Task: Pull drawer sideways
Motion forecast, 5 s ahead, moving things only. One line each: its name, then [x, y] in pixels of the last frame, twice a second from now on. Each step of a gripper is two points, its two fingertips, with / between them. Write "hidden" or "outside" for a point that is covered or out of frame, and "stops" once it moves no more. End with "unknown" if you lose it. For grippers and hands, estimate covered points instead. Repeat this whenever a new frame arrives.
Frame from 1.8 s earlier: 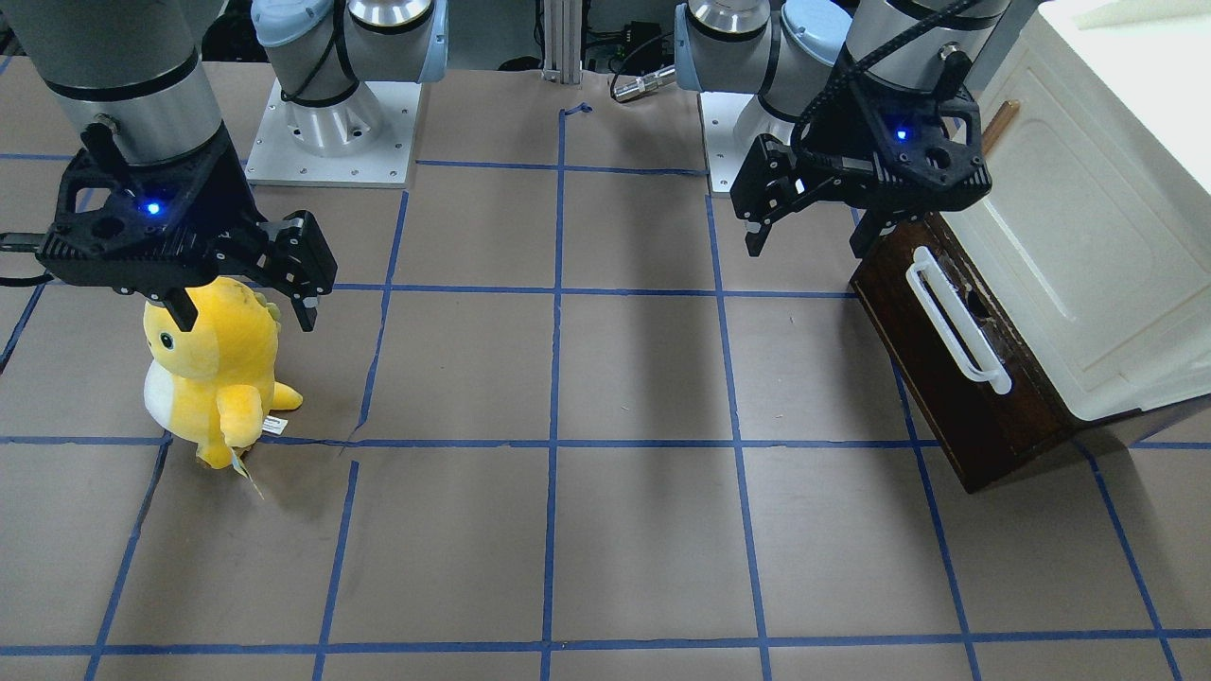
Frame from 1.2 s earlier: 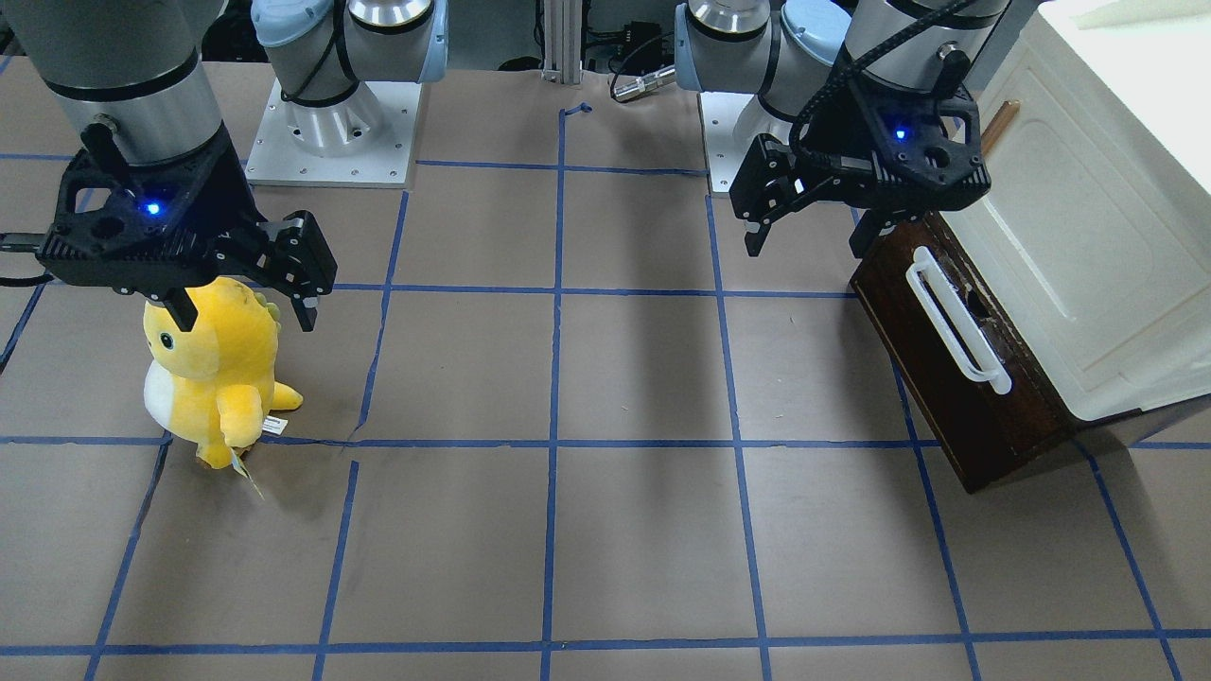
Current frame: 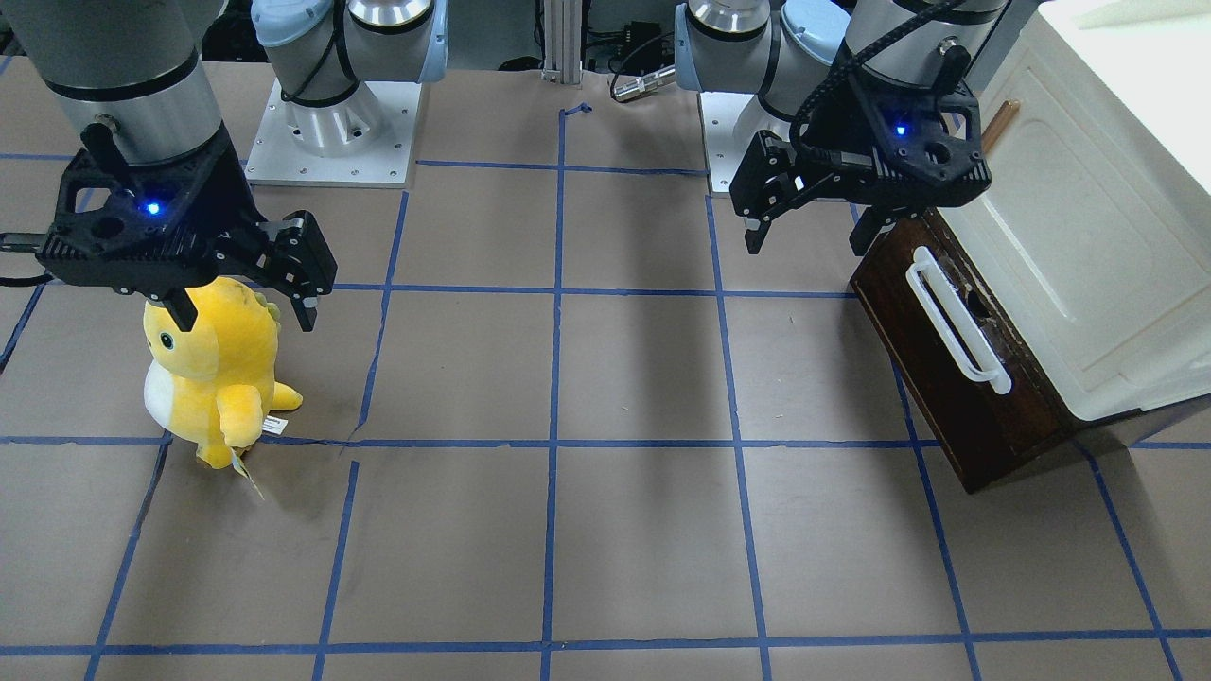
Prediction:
robot's left gripper: [849, 251]/[754, 251] [849, 249]/[754, 248] [849, 244]/[754, 242] [837, 274]/[746, 274] [815, 305]/[737, 310] [876, 283]/[804, 306] [929, 274]/[862, 297] [948, 287]/[885, 308] [948, 294]/[885, 316] [941, 297]/[878, 318] [937, 298]/[873, 320]

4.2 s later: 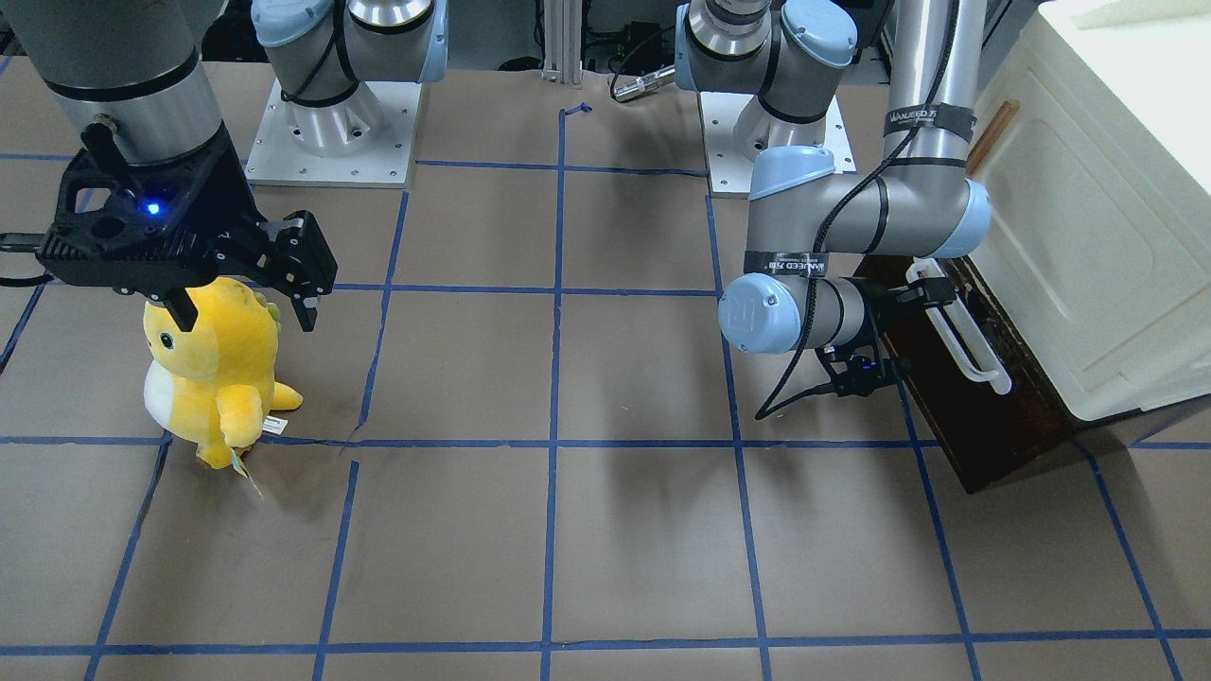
dark wooden drawer with white handle: [1014, 333] [1010, 334] [1007, 334] [1003, 335] [1001, 335] [999, 335] [998, 335] [996, 335] [994, 335] [989, 337] [980, 339]
robot's left gripper: [945, 296]/[882, 318] [940, 297]/[877, 319] [928, 301]/[864, 324] [921, 302]/[857, 326] [916, 302]/[851, 326] [919, 306]/[856, 328] [925, 303]/[872, 320] [922, 303]/[897, 311] [921, 297]/[906, 302] [913, 300]/[898, 305] [904, 304]/[888, 309]

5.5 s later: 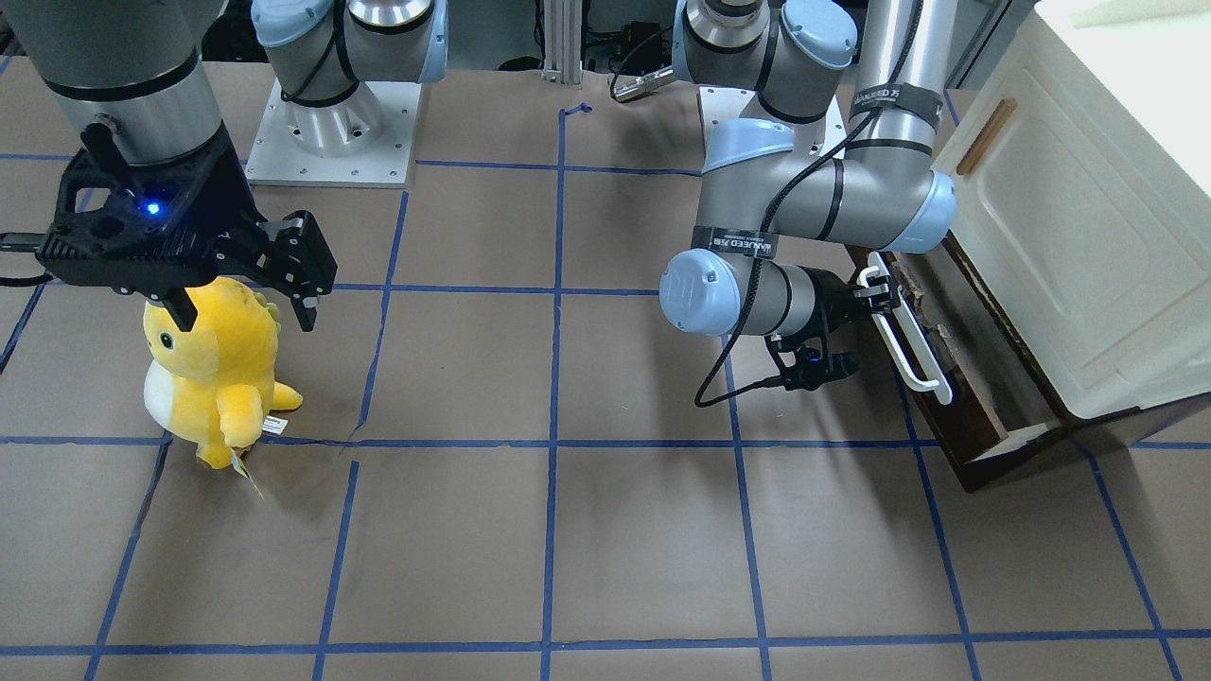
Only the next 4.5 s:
dark wooden drawer with white handle: [967, 340] [959, 342] [952, 343] [944, 344] stops
robot's left gripper: [889, 306]/[874, 310] [876, 308]/[861, 313] [866, 311]/[851, 315] [859, 312]/[844, 317] [851, 314]/[836, 319] [851, 314]/[834, 319] [864, 291]/[793, 310] [839, 214]/[752, 232] [839, 177]/[750, 188] [879, 226]/[793, 232]

